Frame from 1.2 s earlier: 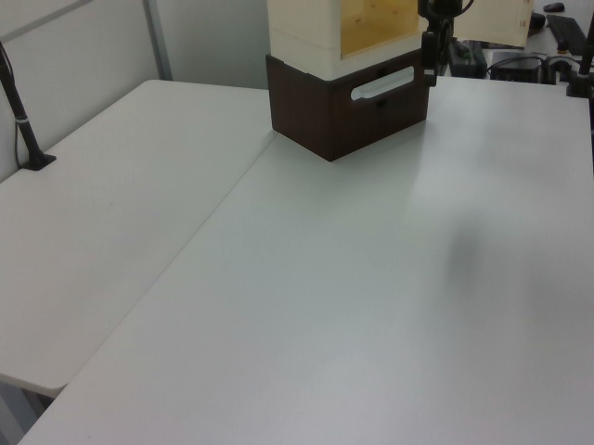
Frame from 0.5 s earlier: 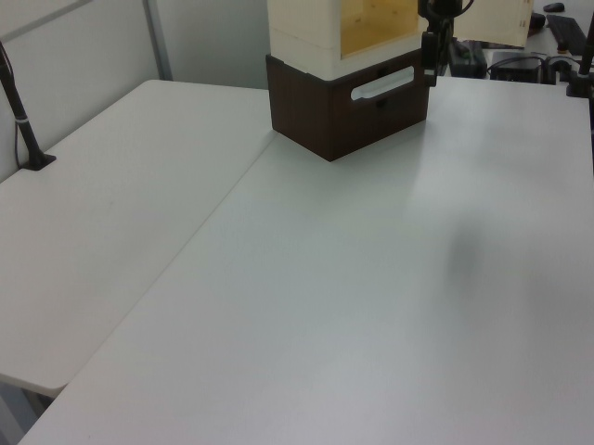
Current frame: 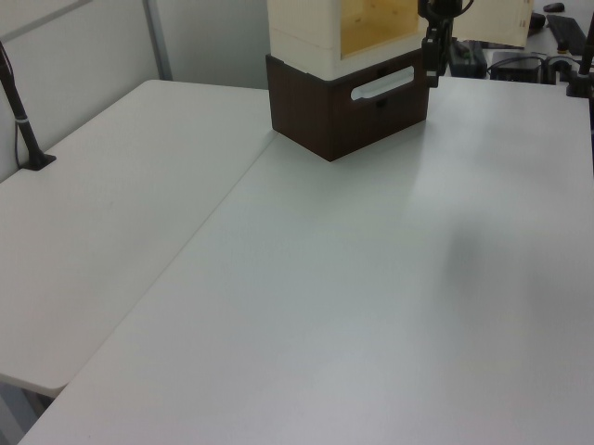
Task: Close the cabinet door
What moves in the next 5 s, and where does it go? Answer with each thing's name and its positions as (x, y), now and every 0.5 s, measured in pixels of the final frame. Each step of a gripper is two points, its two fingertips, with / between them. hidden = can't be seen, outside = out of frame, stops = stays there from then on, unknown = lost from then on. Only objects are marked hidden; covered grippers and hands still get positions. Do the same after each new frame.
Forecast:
cream cabinet door with orange handle: (477, 20) (477, 20) (477, 20) (477, 20) (477, 20) (477, 20) (477, 20) (468, 22) (432, 25) (387, 24) (384, 24)
gripper: (439, 73)/(432, 86) (436, 81)/(436, 81) (436, 38)/(436, 39) outside outside outside outside outside outside outside outside

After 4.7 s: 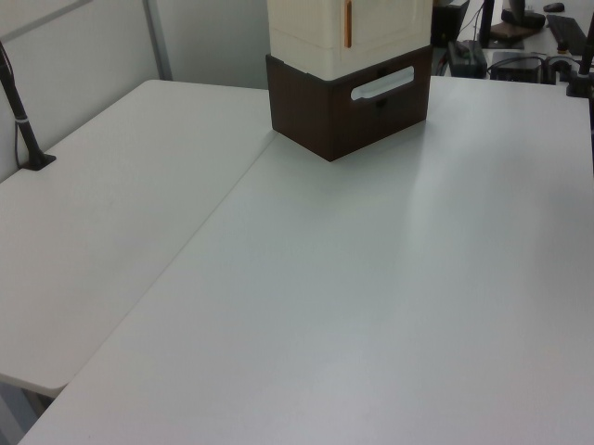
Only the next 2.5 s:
gripper: outside (378, 12)/(377, 12) (383, 65)/(383, 65) (424, 77)/(424, 77) (433, 75)/(428, 87) (436, 65)/(426, 85)

